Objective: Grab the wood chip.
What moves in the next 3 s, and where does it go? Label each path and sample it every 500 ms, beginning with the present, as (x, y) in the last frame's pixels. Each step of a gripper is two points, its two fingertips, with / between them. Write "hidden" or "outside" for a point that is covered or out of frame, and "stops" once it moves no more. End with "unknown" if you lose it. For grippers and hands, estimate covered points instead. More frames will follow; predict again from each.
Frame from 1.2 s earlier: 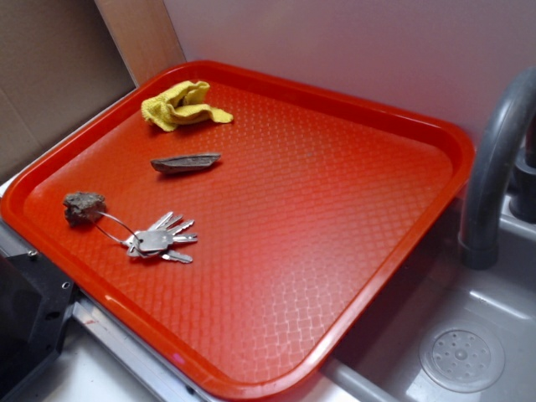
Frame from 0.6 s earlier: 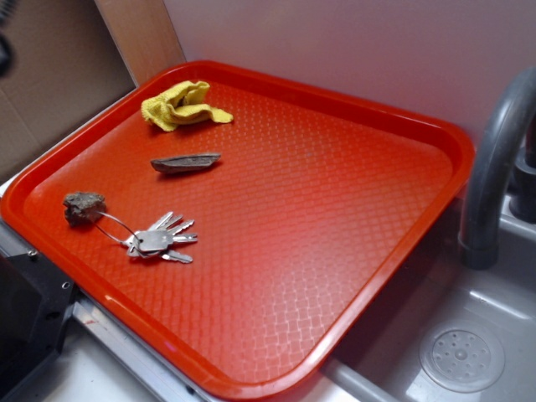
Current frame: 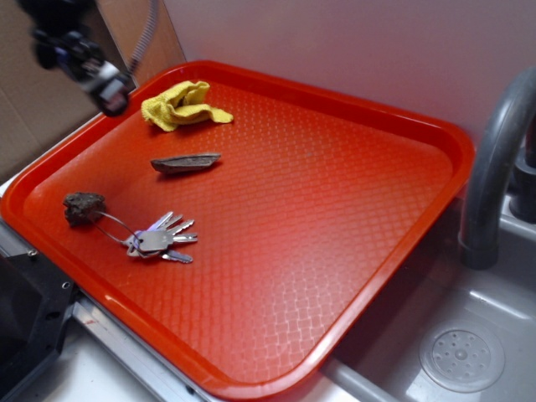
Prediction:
brown wood chip: (185, 162) (185, 162) (186, 162) (190, 161) (180, 149) (148, 115) (116, 81)
robot's right gripper: (103, 75)/(129, 102) (154, 135)/(168, 165) (181, 158)/(191, 193) (198, 165)/(206, 192) (198, 167)/(204, 185) (179, 164)/(186, 181) (114, 80)/(130, 85)

